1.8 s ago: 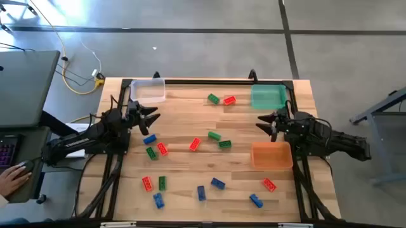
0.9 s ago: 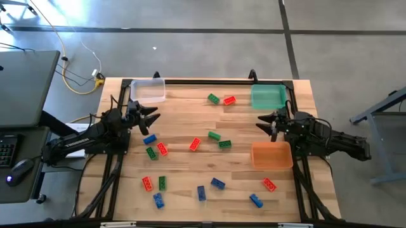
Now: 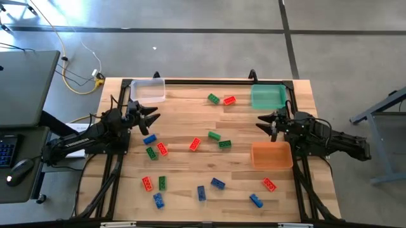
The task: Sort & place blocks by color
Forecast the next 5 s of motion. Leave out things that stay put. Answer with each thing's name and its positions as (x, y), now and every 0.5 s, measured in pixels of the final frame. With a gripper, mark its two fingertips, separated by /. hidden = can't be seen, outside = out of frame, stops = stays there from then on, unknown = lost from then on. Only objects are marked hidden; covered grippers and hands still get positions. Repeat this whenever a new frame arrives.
robot's left gripper: (158, 109)/(161, 115) (158, 109)/(161, 115) (158, 109)/(161, 115) (159, 109)/(161, 115) (155, 103)/(155, 108) (148, 95)/(151, 101) (148, 106)/(153, 111) (145, 117)/(151, 122) (146, 126)/(151, 132) (147, 132)/(152, 139) (148, 135)/(153, 142)

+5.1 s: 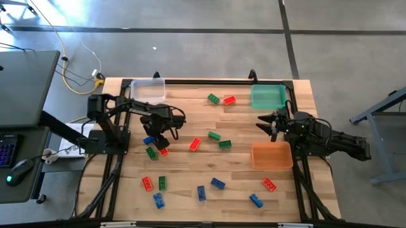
blue toy brick: (150, 139) (150, 139) (154, 133) (158, 115) (159, 89) (156, 84) (156, 88) (156, 92) (157, 95) stops
robot's left gripper: (148, 136)/(152, 142) (150, 136)/(152, 140) (153, 135)/(154, 137) (162, 111)/(164, 113) (158, 86)/(160, 87) (152, 86)/(155, 87) (153, 88)/(156, 89) (154, 90)/(156, 91) (152, 91)/(158, 93) (152, 84)/(158, 86) (156, 84)/(162, 86)
robot's right gripper: (256, 124)/(257, 118) (256, 124)/(257, 118) (256, 124)/(257, 118) (255, 124)/(257, 118) (255, 124)/(257, 118) (255, 124)/(257, 118) (256, 123)/(257, 119) (256, 120)/(258, 117) (258, 117)/(258, 114) (264, 109)/(262, 106) (252, 113)/(252, 106)

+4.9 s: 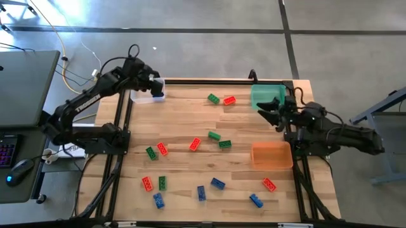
robot's left gripper: (157, 84)/(162, 86) (156, 84)/(162, 86) (161, 89)/(166, 92) (169, 103)/(173, 107) (172, 110)/(176, 115) (172, 110)/(176, 115) (172, 110)/(176, 115) (172, 108)/(175, 113) stops
robot's right gripper: (256, 111)/(255, 105) (243, 124)/(243, 116) (233, 141)/(233, 132) (225, 148)/(225, 139) (225, 148)/(225, 139) (225, 150)/(225, 141) (225, 148)/(225, 144) (225, 152)/(226, 148) (234, 145)/(235, 141) (256, 141)/(259, 137) (268, 146)/(271, 142)

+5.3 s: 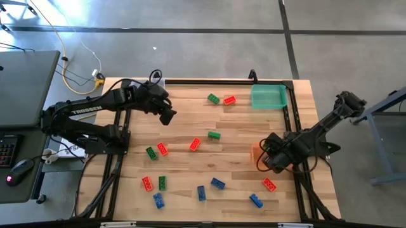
robot's left gripper: (172, 109)/(176, 113) (175, 117)/(179, 121) (182, 131)/(186, 136) (184, 142)/(188, 146) (185, 141)/(190, 144) (187, 132)/(193, 136) (191, 138)/(197, 141) (191, 137)/(197, 141) (192, 144)/(197, 147) (191, 142)/(196, 146) (193, 146)/(195, 149)
robot's right gripper: (269, 152)/(272, 148) (271, 156)/(273, 153) (270, 158)/(274, 154) (267, 158)/(272, 153) (258, 158)/(263, 153) (255, 153)/(260, 147) (253, 150)/(259, 144) (253, 149)/(259, 143) (253, 149)/(258, 143) (253, 149)/(258, 143) (247, 150)/(252, 144)

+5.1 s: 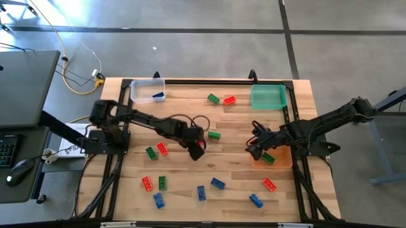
red toy brick: (199, 145) (204, 132) (212, 127) (214, 124) (215, 121) (216, 120) (216, 117) (216, 115) (218, 114) (226, 109) (235, 103)
robot's left gripper: (195, 144)/(197, 147) (202, 133)/(203, 136) (211, 128)/(211, 132) (215, 125)/(215, 128) (215, 123)/(215, 126) (215, 122)/(215, 125) (216, 120)/(216, 124) (216, 119)/(216, 123) (214, 117)/(214, 124) (204, 115)/(205, 122) (199, 110)/(201, 118)
robot's right gripper: (244, 149)/(249, 143) (230, 135)/(231, 129) (233, 115)/(232, 107) (231, 101)/(232, 91) (216, 114)/(216, 105) (215, 120)/(215, 112) (215, 117)/(215, 114) (215, 116)/(215, 113) (215, 115)/(216, 112) (223, 111)/(226, 109) (239, 99)/(242, 97)

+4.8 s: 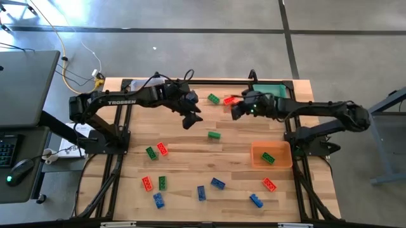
red toy brick: (235, 103) hidden hidden (267, 100) (267, 100) (267, 100) (267, 100) hidden hidden hidden hidden
robot's left gripper: (200, 112)/(202, 119) (196, 108)/(199, 115) (194, 106)/(198, 113) (192, 107)/(197, 113) (183, 112)/(188, 119) (174, 112)/(179, 119) (161, 121)/(169, 126) (151, 131)/(161, 132) (143, 141)/(154, 140) (143, 145)/(153, 143) (145, 151)/(154, 148)
robot's right gripper: (232, 104)/(236, 103) (250, 89)/(254, 88) (263, 91)/(268, 91) (263, 99)/(267, 98) (262, 97)/(270, 96) (261, 96)/(268, 95) (257, 99)/(263, 97) (255, 102)/(261, 99) (254, 103)/(260, 100) stops

